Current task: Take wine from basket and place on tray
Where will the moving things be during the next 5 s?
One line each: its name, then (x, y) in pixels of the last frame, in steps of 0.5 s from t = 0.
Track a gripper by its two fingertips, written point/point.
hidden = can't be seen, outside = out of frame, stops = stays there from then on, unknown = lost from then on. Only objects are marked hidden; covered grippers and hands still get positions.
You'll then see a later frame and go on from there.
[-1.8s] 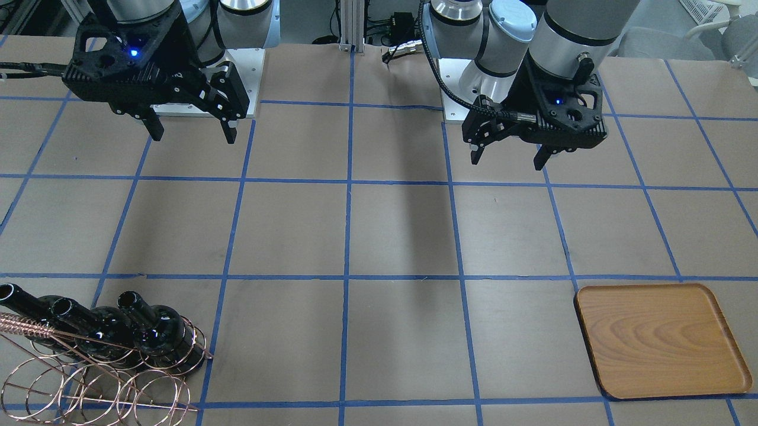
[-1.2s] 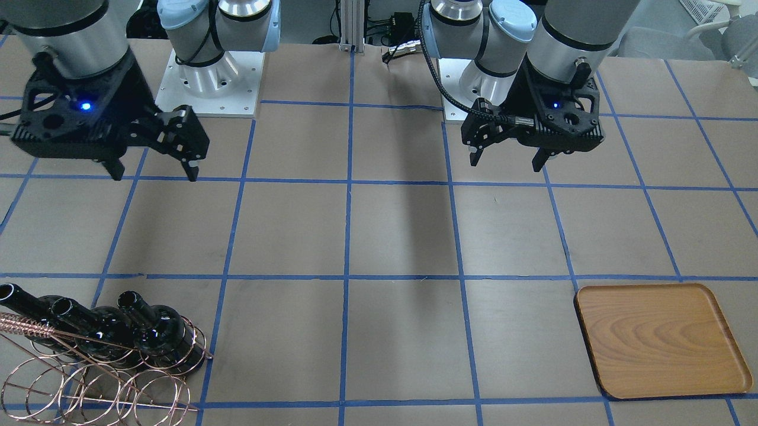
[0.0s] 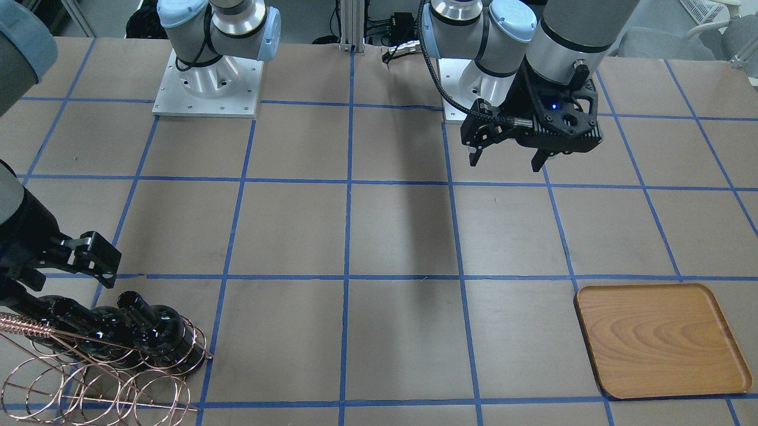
dark wine bottle: (104, 327) (104, 327) (104, 327) (99, 315) (89, 291) (80, 267) (135, 214) (210, 174) (278, 181) (346, 187) (367, 186)
robot's left gripper: (530, 168)/(473, 163) (532, 166)/(475, 161) (535, 166)/(477, 161) (534, 166)/(477, 161) (533, 166)/(476, 162) (533, 167)/(476, 162) (535, 167)/(478, 163) (546, 168)/(488, 165) (585, 172)/(529, 174) (630, 177)/(574, 177) (642, 178)/(585, 176)
robot's right gripper: (100, 296)/(34, 298) (96, 316)/(36, 318) (90, 323)/(44, 324) (80, 319)/(56, 319) (63, 293)/(37, 293) (36, 224)/(8, 224) (95, 168)/(70, 167) (207, 130)/(186, 128) (305, 145)/(287, 141) (359, 161)/(342, 157) (380, 155)/(364, 151)

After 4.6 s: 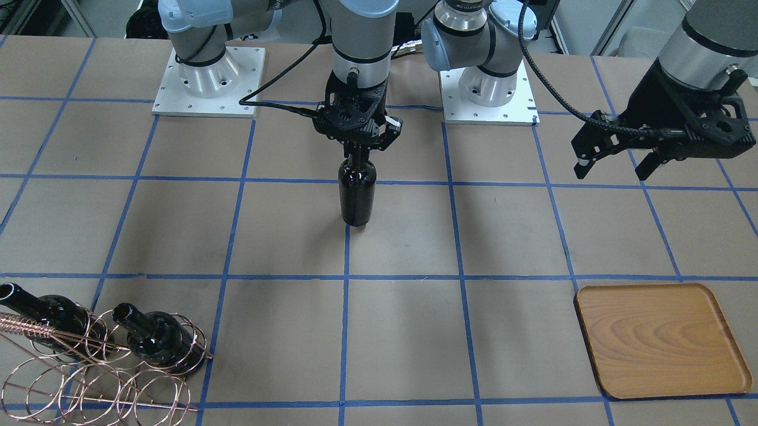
dark wine bottle: (356, 188) (369, 186) (378, 185) stops
robot's left gripper: (635, 178)/(578, 177) (641, 178)/(584, 176) (635, 179)/(578, 176) (633, 176)/(577, 173) (627, 178)/(571, 175) (559, 167)/(502, 163) (477, 140)/(421, 136) (417, 126)/(366, 120) (402, 141)/(354, 133) (398, 148)/(356, 141) (381, 149)/(375, 148)
robot's right gripper: (363, 160)/(346, 156) (382, 155)/(365, 151) (389, 155)/(368, 150) (401, 154)/(360, 145) (384, 145)/(331, 140) (292, 141)/(230, 137) (250, 122)/(185, 117) (243, 117)/(177, 112) (208, 121)/(137, 115) (212, 118)/(142, 113) (214, 117)/(143, 113)

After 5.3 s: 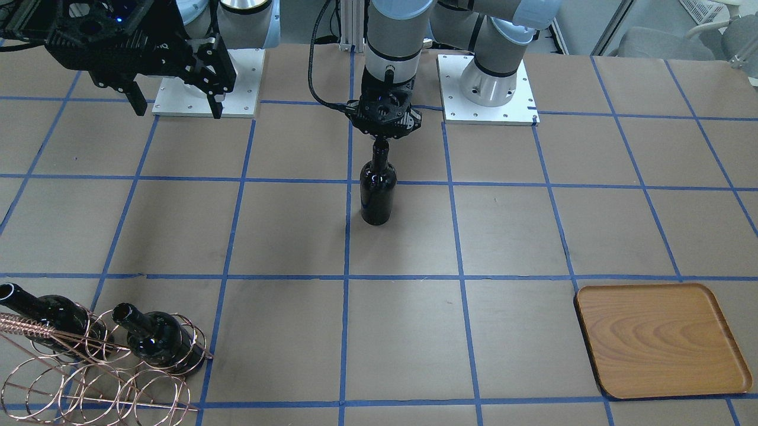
dark wine bottle: (379, 187) (379, 187) (379, 187) (379, 187) (398, 196) (426, 211) (544, 250) (657, 289) (692, 310) (692, 319) (691, 326)
robot's left gripper: (380, 147)/(379, 147) (399, 146)/(364, 141) (402, 155)/(357, 148) (396, 157)/(365, 152) (391, 155)/(374, 152) (449, 175)/(430, 172) (586, 215)/(565, 211) (708, 254)/(686, 251) (750, 282)/(729, 279) (750, 297)/(730, 294) (745, 302)/(725, 299)

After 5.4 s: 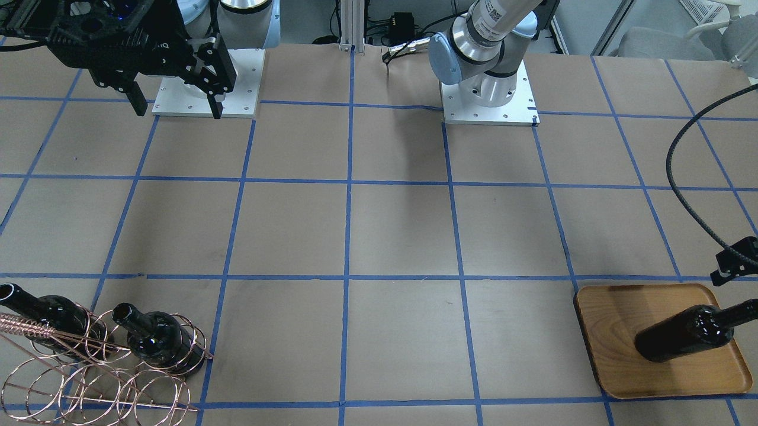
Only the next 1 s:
robot's left gripper: outside/(718, 285) outside/(707, 215) (663, 182)/(601, 175)

